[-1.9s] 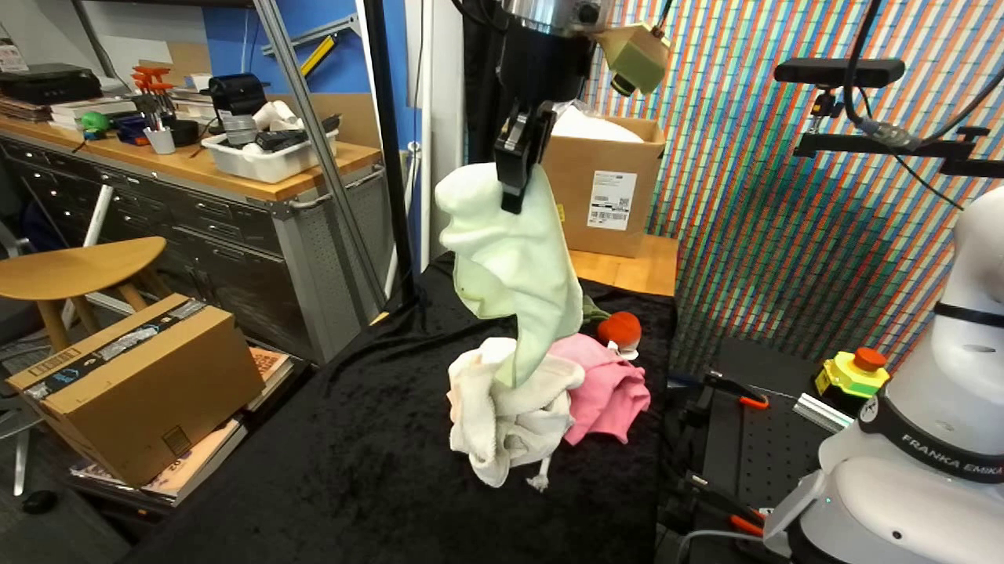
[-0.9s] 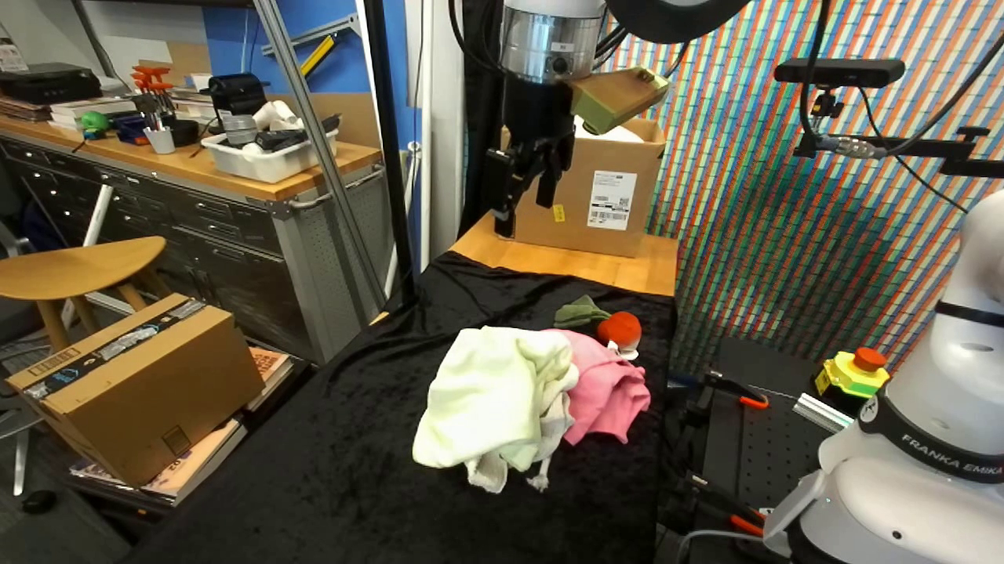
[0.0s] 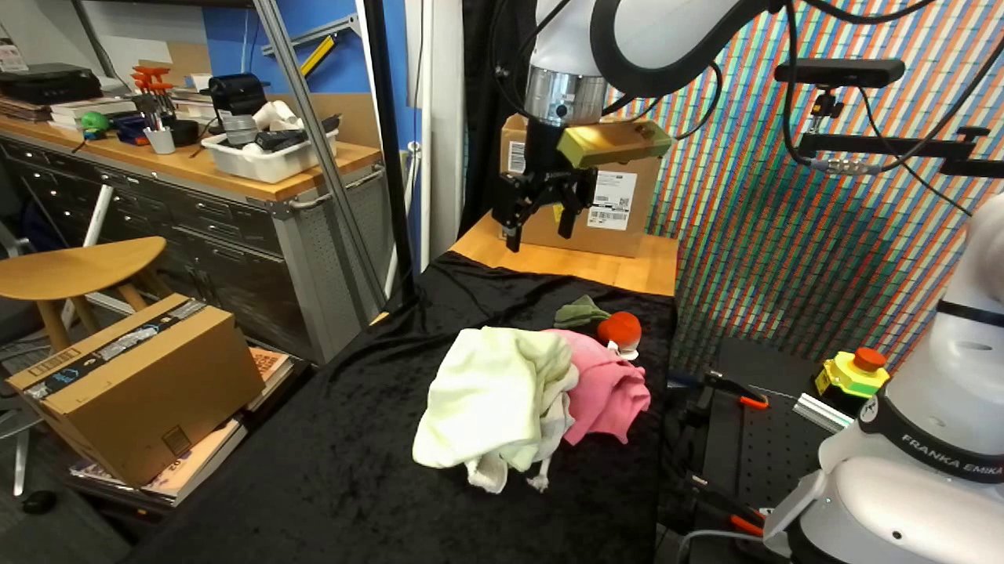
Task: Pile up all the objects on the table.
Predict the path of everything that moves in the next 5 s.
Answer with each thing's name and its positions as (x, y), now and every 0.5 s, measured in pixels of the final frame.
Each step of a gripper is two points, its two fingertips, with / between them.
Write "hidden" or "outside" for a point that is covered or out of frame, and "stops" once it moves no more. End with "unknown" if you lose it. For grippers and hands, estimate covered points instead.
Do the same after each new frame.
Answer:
gripper: (561, 234)/(514, 248) (582, 258)/(532, 263) (623, 276)/(579, 293) (648, 269)/(613, 295) (650, 270)/(619, 295) (657, 268)/(630, 292) (645, 273)/(623, 296) (636, 295)/(616, 317) (635, 302)/(617, 323) (634, 307)/(618, 328) (643, 309)/(625, 329)

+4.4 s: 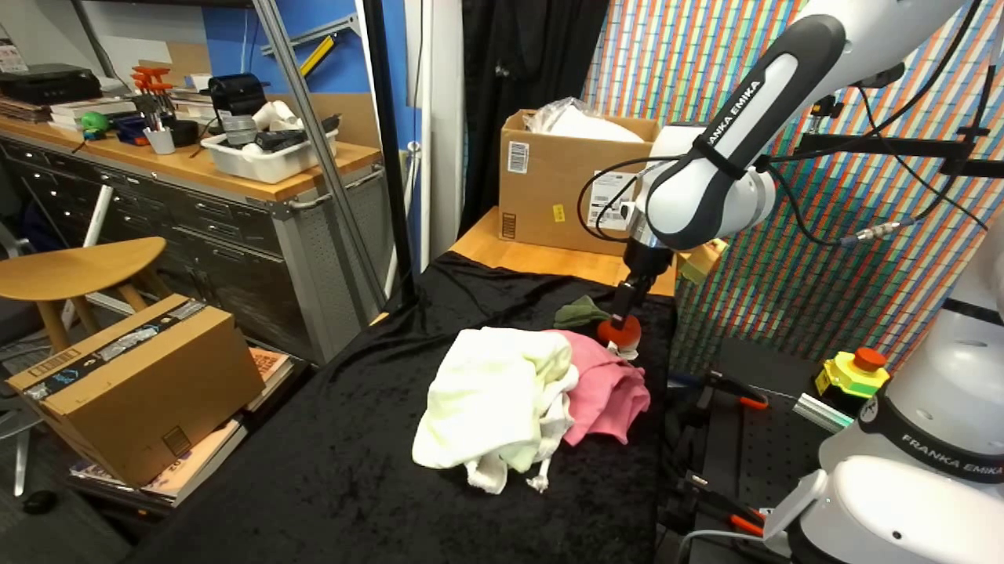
red plush radish with green leaves: (606, 324) (606, 324) (606, 324) (606, 324) (606, 324) (606, 325) (604, 322) (603, 301) (591, 269) (559, 252) (518, 279)
gripper: (634, 306)/(617, 327) (641, 309)/(624, 329) (642, 309)/(626, 329) (639, 312)/(624, 332) (634, 319)/(619, 338) (632, 327)/(623, 337) (627, 327)/(625, 329) (628, 303)/(626, 306) (618, 265)/(617, 268) (585, 246)/(584, 250) (544, 273)/(543, 278)

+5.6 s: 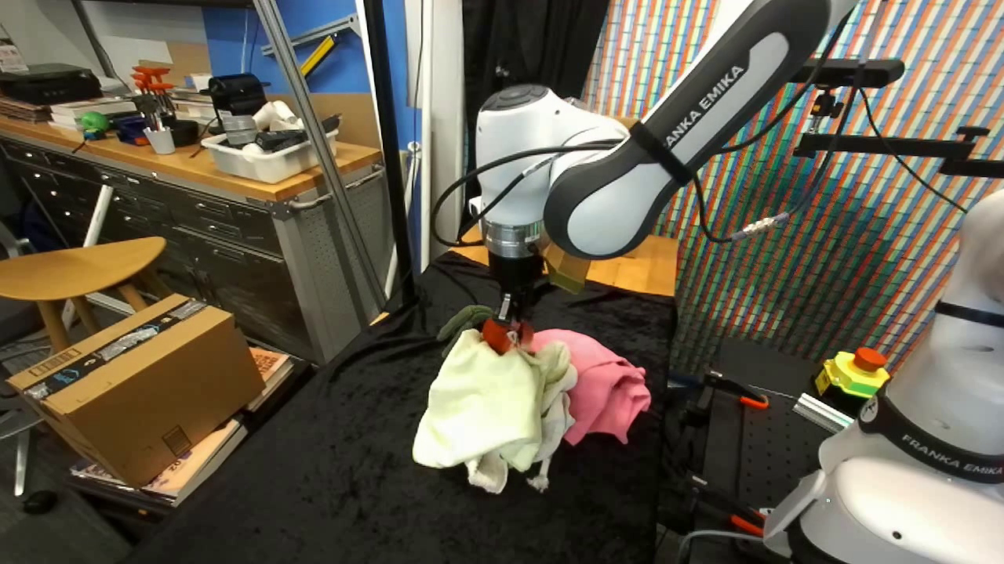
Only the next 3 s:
red plush radish with green leaves: (491, 334) (492, 353) stops
gripper: (517, 328)/(515, 333) (520, 368)/(518, 374) (521, 366)/(513, 386) (519, 339)/(501, 381) (539, 288)/(524, 334) (579, 226)/(564, 271) (641, 210)/(628, 253)

